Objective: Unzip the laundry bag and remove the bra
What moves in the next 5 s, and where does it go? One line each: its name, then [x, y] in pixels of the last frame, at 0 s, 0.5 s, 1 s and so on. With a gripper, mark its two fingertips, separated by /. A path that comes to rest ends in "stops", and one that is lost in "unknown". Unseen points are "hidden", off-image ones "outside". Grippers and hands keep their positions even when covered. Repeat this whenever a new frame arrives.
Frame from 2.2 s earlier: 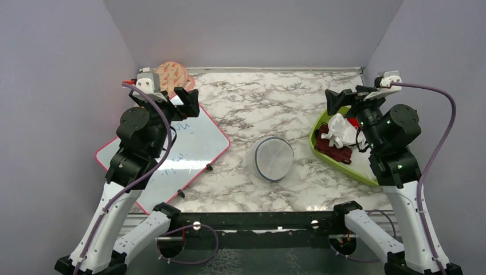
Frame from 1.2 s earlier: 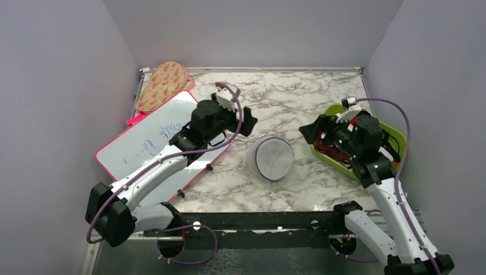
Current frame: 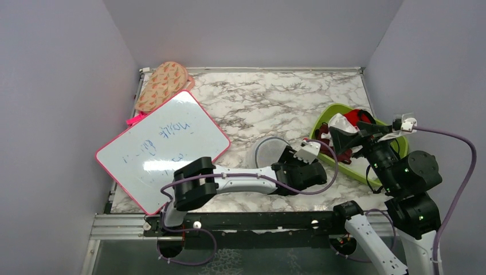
white mesh laundry bag: [269, 158] [262, 155] [244, 148] [252, 154] [252, 153] [248, 153] [247, 150] [257, 153] [264, 155] [268, 156] [270, 157]
robot's left gripper: [285, 159]/[299, 166] [281, 155]/[286, 158] [263, 142]/[265, 143] [268, 138]/[273, 143] [264, 141]/[282, 158] [258, 143]/[273, 157] [263, 150]/[264, 151] [261, 137]/[263, 138] [264, 139]/[265, 140] [270, 143]/[271, 144] [271, 144]/[272, 145]
robot's right gripper: [331, 125]/[357, 120] [331, 127]/[357, 122] [310, 135]/[333, 127] [291, 144]/[307, 137] [309, 129]/[330, 126] [310, 131]/[332, 127] [308, 132]/[329, 127] [291, 143]/[305, 134] [276, 149]/[279, 142] [278, 143]/[280, 136] [278, 145]/[278, 142]

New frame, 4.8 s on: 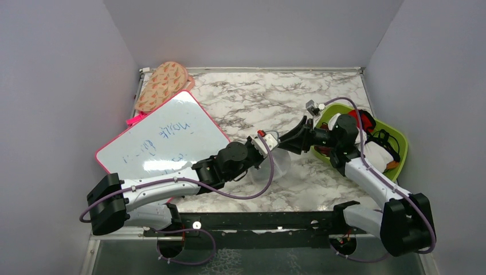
robot's right gripper: [278, 145]/[278, 140] [278, 144]/[278, 143] [281, 144]/[282, 143] [280, 145]/[282, 143] [279, 142]/[281, 139] [279, 141]/[280, 140] [281, 141]/[282, 141] [282, 139]/[282, 139] [279, 143]/[279, 142] [281, 134]/[282, 134] [284, 132]/[285, 131]

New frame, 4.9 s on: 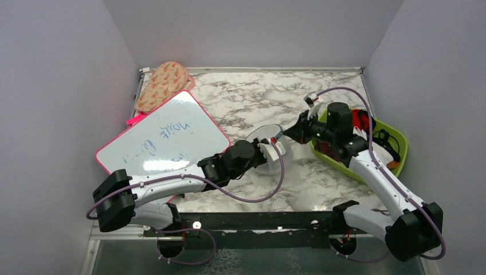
robot's left gripper: [267, 143]/[268, 145] [268, 137]/[276, 152] [269, 139]/[273, 145] [270, 141]/[271, 143] [270, 141]/[271, 142] [268, 142]/[272, 151] [269, 140]/[275, 150] [267, 134]/[275, 148] [271, 143]/[273, 147] [268, 141]/[269, 142] [267, 140]/[268, 142]
robot's right gripper: [285, 131]/[286, 131] [279, 138]/[280, 137] [275, 141]/[276, 140] [278, 138]/[279, 138] [290, 131]/[291, 131] [282, 137]/[283, 136] [277, 141]/[278, 141] [277, 142]/[277, 141] [276, 142]/[277, 141] [280, 139]/[280, 138] [291, 132]/[291, 132]

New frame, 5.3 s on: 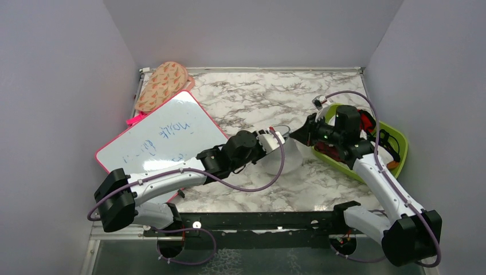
white mesh laundry bag: [280, 150] [277, 150] [274, 151] [274, 153] [275, 152] [275, 150] [270, 151] [264, 152] [266, 150] [272, 147] [268, 149]
robot's right gripper: [290, 134]/[291, 134] [282, 140]/[282, 140] [277, 144]/[278, 143] [277, 142]/[278, 142] [289, 132]/[289, 132] [287, 134]/[287, 133] [278, 141]/[278, 140] [275, 142]/[276, 142] [289, 132]/[290, 132] [286, 137]/[287, 136] [277, 144]/[278, 143]

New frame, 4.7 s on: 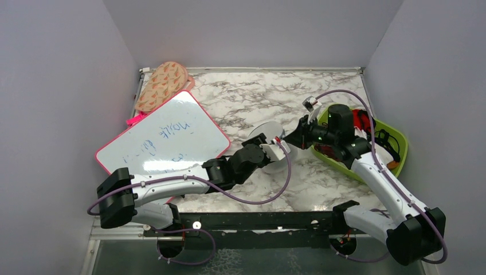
robot's left gripper: [260, 138]/[267, 147] [263, 142]/[265, 145] [262, 140]/[263, 141] [258, 138]/[260, 140] [258, 140]/[259, 141] [258, 140]/[259, 141] [258, 140]/[259, 141] [259, 139]/[260, 141] [252, 131]/[265, 145] [237, 115]/[259, 130] [236, 104]/[256, 121]
robot's right gripper: [284, 139]/[284, 138] [276, 144]/[276, 144] [281, 139]/[282, 139] [281, 138]/[282, 137] [279, 140]/[285, 135] [269, 148]/[275, 133] [267, 144]/[270, 127] [258, 143]/[258, 131] [264, 137]/[265, 136] [270, 129]/[271, 128] [271, 132]/[271, 131]

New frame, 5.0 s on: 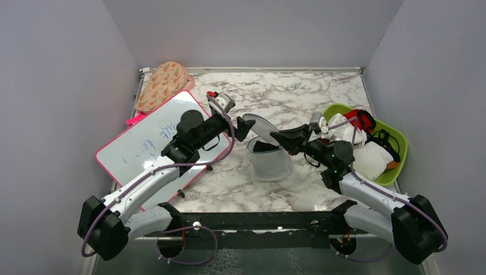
white mesh laundry bag: [268, 150] [267, 153] [267, 153] [253, 152] [254, 153] [255, 153] [260, 143] [264, 146] [264, 149] stops
black bra: [267, 153] [266, 155] [266, 156] [256, 160] [262, 164] [257, 163] [260, 156] stops
robot's left gripper: [236, 104]/[256, 120] [252, 118]/[256, 137] [252, 125]/[252, 127] [253, 121]/[254, 122] [255, 119]/[256, 121] [249, 114]/[256, 120] [237, 105]/[260, 121] [236, 108]/[257, 123] [239, 128]/[255, 139] [244, 138]/[251, 143] [242, 137]/[251, 142]
robot's right gripper: [271, 132]/[271, 131] [268, 138]/[268, 137] [267, 139]/[268, 135] [261, 150]/[264, 131] [256, 146]/[257, 134] [256, 139]/[256, 138] [265, 130]/[266, 130] [275, 124]/[289, 122] [273, 133]/[285, 128] [259, 150]/[265, 147] [248, 156]/[256, 152]

